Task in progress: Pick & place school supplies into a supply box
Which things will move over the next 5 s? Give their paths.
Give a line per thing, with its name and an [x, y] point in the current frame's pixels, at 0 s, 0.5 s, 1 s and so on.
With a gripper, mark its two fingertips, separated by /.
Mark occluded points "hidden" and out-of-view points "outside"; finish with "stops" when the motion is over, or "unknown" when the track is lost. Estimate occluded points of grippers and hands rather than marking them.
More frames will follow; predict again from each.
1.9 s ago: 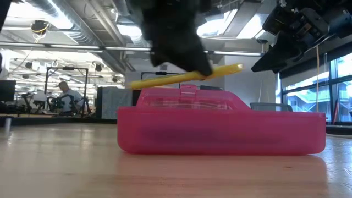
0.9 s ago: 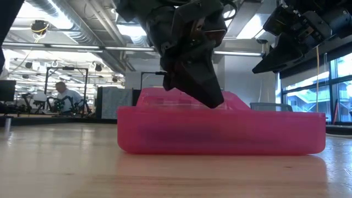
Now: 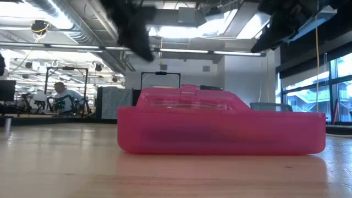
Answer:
robot's left gripper: [150, 61]/[152, 60] [141, 91]/[143, 91] [140, 107]/[145, 106] [139, 119]/[144, 120] [135, 130]/[138, 131] [135, 128]/[135, 129] [139, 93]/[139, 92] [169, 49]/[169, 48] [181, 78]/[182, 77] [173, 108]/[173, 107] [175, 114]/[177, 111]
robot's right gripper: [254, 48]/[253, 50] [251, 52]/[250, 54] [249, 54]/[249, 56] [249, 54]/[249, 56] [249, 54]/[249, 56] [249, 54]/[249, 56] [249, 54]/[249, 56] [249, 54]/[249, 56] [250, 55]/[249, 57] [252, 56]/[251, 58] [253, 58]/[252, 60]

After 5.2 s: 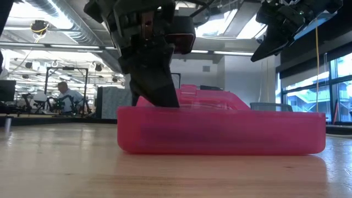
robot's left gripper: [175, 114]/[177, 111] [176, 95]/[177, 87] [158, 40]/[158, 34] [161, 21]/[162, 17] [161, 21]/[161, 18] [149, 33]/[151, 31] [136, 33]/[138, 32] [124, 61]/[126, 60] stops
robot's right gripper: [253, 58]/[252, 60] [253, 57]/[252, 59] [246, 51]/[246, 53] [248, 53]/[247, 54] [249, 52]/[247, 55] [239, 49]/[239, 50] [210, 56]/[210, 59] [188, 102]/[186, 104] [177, 116]/[175, 117] [186, 121]/[183, 121] [190, 122]/[188, 121]

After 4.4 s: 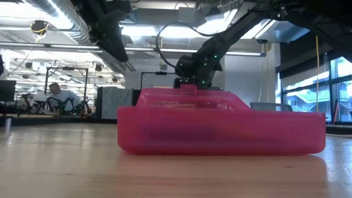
black pen: hidden hidden hidden hidden hidden hidden [196, 77] [202, 77] [208, 92] hidden hidden
robot's left gripper: [124, 62]/[126, 61] [124, 62]/[126, 61] [124, 62]/[126, 61] [124, 62]/[126, 61] [124, 62]/[126, 61] [124, 62]/[126, 61] [124, 62]/[126, 61] [123, 63]/[125, 61] [128, 75]/[130, 74] [127, 96]/[130, 96] [125, 109]/[128, 110]
robot's right gripper: [185, 120]/[183, 121] [189, 122]/[187, 121] [193, 128]/[191, 128] [194, 129]/[193, 129] [196, 130]/[195, 130] [199, 119]/[199, 119] [200, 93]/[200, 94] [212, 69]/[211, 70] [221, 91]/[219, 92] [226, 116]/[224, 118] [231, 124]/[230, 124]

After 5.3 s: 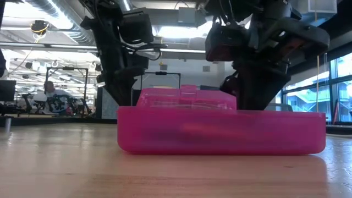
pink plastic supply box: [218, 123] [218, 123] [218, 123] [218, 123] [223, 123] [224, 124] [224, 124] [224, 123] [225, 122] [227, 119] [234, 112]
robot's left gripper: [125, 109]/[128, 110] [129, 108]/[132, 109] [130, 108]/[133, 108] [141, 105]/[143, 105] [145, 104]/[146, 104] [144, 104]/[146, 104] [145, 104]/[147, 104] [145, 104]/[146, 104] [147, 103]/[148, 102] [152, 100]/[152, 100] [167, 92]/[167, 91]
robot's right gripper: [245, 123]/[242, 124] [254, 119]/[250, 121] [259, 128]/[254, 130] [258, 121]/[243, 127] [277, 61]/[251, 77] [301, 64]/[261, 81] [323, 109]/[278, 116] [301, 117]/[270, 119] [300, 121]/[270, 122] [296, 122]/[269, 122] [299, 127]/[272, 126]

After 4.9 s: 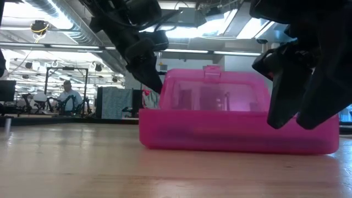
pink plastic supply box: [233, 114] [235, 107] [237, 100] [233, 96] [219, 96] [205, 96] [192, 94] [186, 107] [183, 113] [181, 117] [178, 121]
robot's left gripper: [162, 94]/[163, 93] [177, 96]/[177, 94] [180, 96]/[180, 95] [183, 82]/[182, 79] [183, 71]/[180, 65] [181, 68]/[177, 62] [178, 66]/[174, 58] [179, 79]/[178, 72] [187, 97]/[187, 90] [184, 102]/[185, 96] [184, 104]/[185, 98]
robot's right gripper: [298, 125]/[272, 125] [301, 129]/[275, 128] [298, 136]/[276, 132] [292, 136]/[272, 131] [286, 134]/[270, 130] [271, 129]/[263, 127] [266, 131]/[264, 127] [245, 124]/[247, 119] [230, 122]/[231, 117] [229, 123]/[230, 120] [239, 109]/[241, 107]

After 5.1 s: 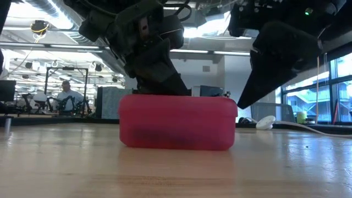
robot's left gripper: [185, 104]/[186, 99] [188, 103]/[190, 98] [192, 43]/[192, 35] [176, 16]/[175, 8] [147, 31]/[146, 26] [116, 33]/[114, 29] [103, 39]/[101, 34] [98, 49]/[97, 45] [97, 53]/[97, 49] stops
robot's right gripper: [239, 106]/[241, 104] [239, 105]/[241, 103] [247, 83]/[241, 82] [251, 80]/[243, 79] [261, 45]/[253, 52] [270, 41]/[261, 49] [280, 29]/[270, 39] [291, 19]/[281, 29] [295, 19]/[285, 29] [285, 32]/[277, 41] [276, 44]/[271, 51]

